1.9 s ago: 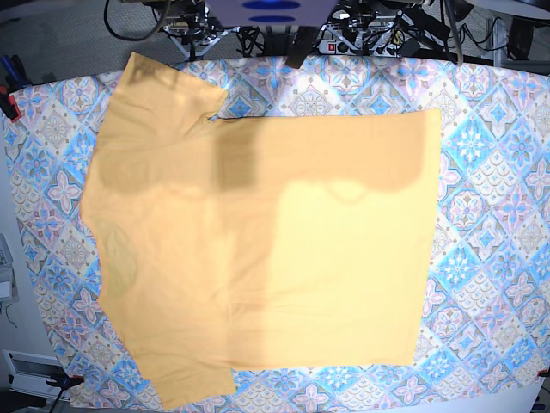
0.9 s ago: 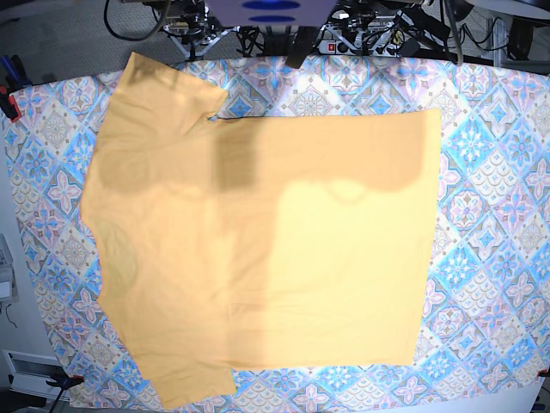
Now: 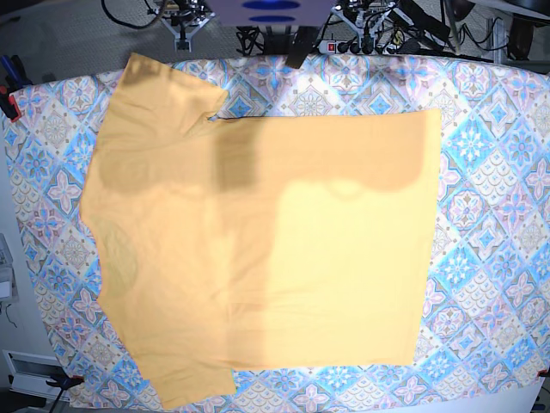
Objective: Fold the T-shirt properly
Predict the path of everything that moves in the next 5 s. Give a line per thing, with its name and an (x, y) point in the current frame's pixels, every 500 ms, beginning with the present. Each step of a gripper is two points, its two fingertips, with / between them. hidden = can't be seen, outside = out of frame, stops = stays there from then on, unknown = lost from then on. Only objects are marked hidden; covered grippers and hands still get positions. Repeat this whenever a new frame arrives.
robot's left gripper: (353, 8)/(353, 8) outside outside outside (388, 15)/(387, 15) (388, 16)/(387, 16) (389, 46)/(388, 45) (391, 82)/(390, 82) (387, 100)/(387, 100) (418, 108)/(410, 118) (414, 105)/(410, 116)
robot's right gripper: (195, 14)/(195, 14) (180, 0)/(179, 0) outside outside (157, 6)/(157, 6) (153, 8)/(153, 8) (134, 21)/(133, 21) (129, 43)/(129, 43) (128, 49)/(128, 49) stops

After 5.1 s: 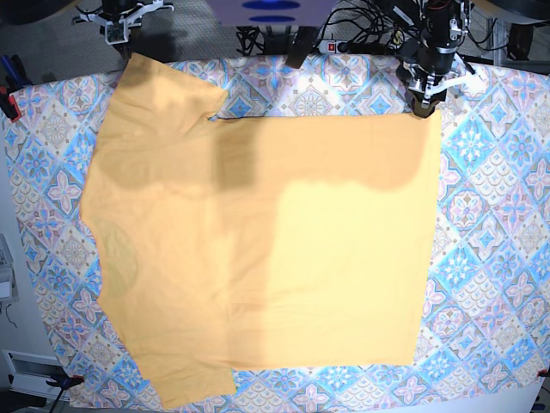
yellow T-shirt: (254, 234) (254, 234) (254, 234) (254, 234) (254, 234) (254, 234) (254, 234) (254, 234) (254, 233) (253, 224) (255, 209)
robot's left gripper: (414, 104)/(410, 116) (415, 112)/(412, 124) (411, 121)/(411, 121) (406, 118)/(406, 118) (406, 118)/(406, 118) (405, 118)/(405, 119) (405, 118)/(405, 119) (405, 118)/(405, 119) (405, 118)/(405, 119) (404, 99)/(404, 100) (408, 75)/(408, 75)
robot's right gripper: (128, 50)/(128, 50) (128, 50)/(128, 50) (128, 50)/(128, 50) (138, 44)/(133, 45) (134, 56)/(117, 60) (147, 58)/(131, 64) (154, 50)/(138, 57) (151, 56)/(136, 63) (136, 62)/(135, 63) (135, 44)/(134, 44) (125, 32)/(124, 32)

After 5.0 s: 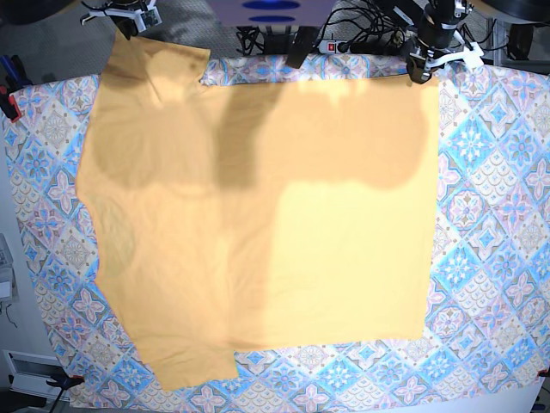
yellow T-shirt: (255, 209) (265, 189) (265, 194) (265, 221) (266, 230) stops
robot's left gripper: (408, 75)/(408, 75) (421, 53)/(421, 54) (430, 95)/(430, 95) (436, 166)/(436, 166) (439, 197)/(439, 197) (425, 196)/(425, 197) (426, 190)/(422, 198) (422, 164)/(418, 172) (418, 135)/(417, 144) (418, 135)/(417, 144) (418, 158)/(418, 159)
robot's right gripper: (125, 32)/(124, 32) (114, 22)/(113, 23) (95, 71)/(94, 71) (87, 151)/(86, 151) (109, 185)/(108, 186) (108, 210)/(107, 210) (116, 220)/(104, 222) (112, 159)/(101, 163) (102, 142)/(91, 145) stops

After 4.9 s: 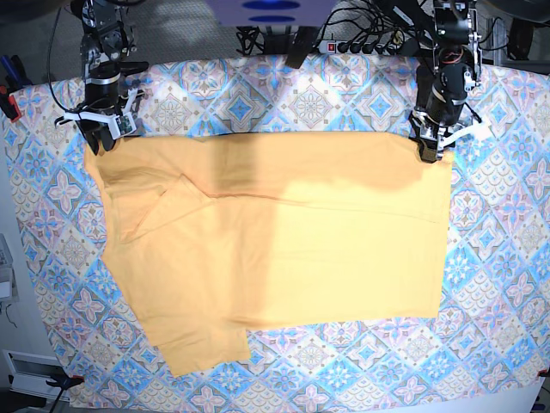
yellow T-shirt: (266, 233) (266, 233) (266, 233) (266, 233) (266, 233) (266, 233) (260, 215) (257, 187) (256, 170) stops
robot's left gripper: (419, 156)/(418, 163) (418, 155)/(418, 156) (410, 153)/(410, 154) (411, 153)/(411, 154) (412, 153)/(412, 153) (412, 152)/(412, 153) (411, 129)/(411, 130) (407, 90)/(407, 90) (409, 72)/(409, 72) (409, 68)/(407, 75) (410, 63)/(408, 71)
robot's right gripper: (102, 142)/(91, 146) (98, 121)/(83, 127) (118, 137)/(100, 138) (123, 153)/(111, 146) (110, 142)/(103, 130) (109, 150)/(104, 139) (104, 124)/(103, 124) (86, 83)/(86, 82) (86, 82)/(86, 81) (85, 78)/(83, 74) (70, 76)/(67, 70)

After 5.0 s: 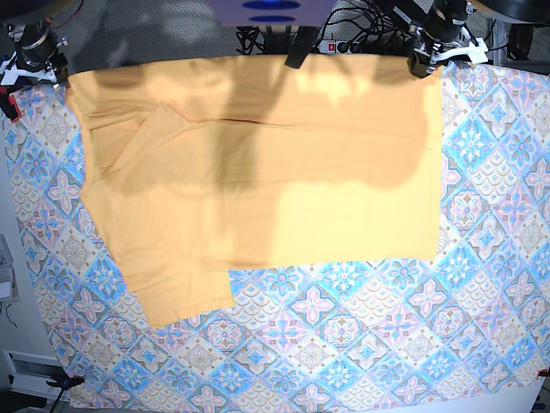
robot's left gripper: (410, 63)/(408, 71) (415, 55)/(412, 63) (434, 148)/(430, 155) (451, 205)/(446, 213) (440, 239)/(433, 247) (438, 225)/(430, 232) (427, 219)/(420, 226) (419, 216)/(419, 217) (417, 211)/(417, 211) (426, 203)/(425, 203) (425, 200)/(424, 200)
robot's right gripper: (70, 76)/(67, 70) (69, 77)/(67, 71) (57, 141)/(51, 136) (104, 190)/(98, 186) (110, 198)/(104, 194) (110, 198)/(104, 194) (110, 198)/(104, 194) (109, 199)/(103, 194) (96, 216)/(86, 211) (120, 228)/(102, 221) (123, 230)/(105, 224)

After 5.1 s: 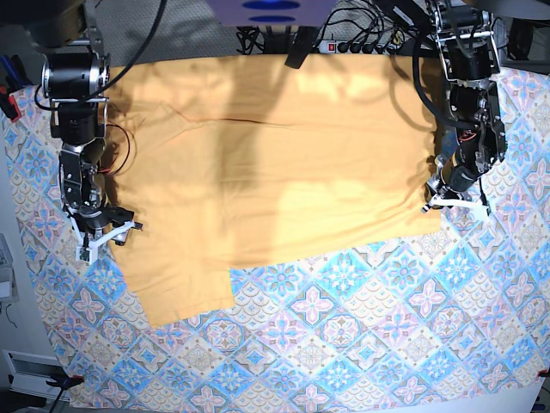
yellow T-shirt: (252, 166) (252, 165) (252, 156) (247, 145) (243, 130) (241, 128) (238, 126) stops
robot's left gripper: (425, 200)/(425, 200) (425, 199)/(424, 199) (425, 199)/(425, 199) (426, 178)/(425, 179) (447, 154)/(446, 155) (442, 141)/(442, 141) (436, 122)/(435, 123) (432, 113)/(431, 113) (426, 97)/(425, 97) (429, 97)/(422, 100) (430, 103)/(423, 106)
robot's right gripper: (128, 230)/(109, 225) (119, 227)/(118, 227) (99, 214)/(98, 214) (90, 191)/(89, 190) (89, 189)/(88, 189) (89, 177)/(88, 177) (89, 171)/(88, 171) (89, 172)/(88, 172) (90, 171)/(89, 171) (83, 171)/(71, 167) (136, 235)/(123, 234)

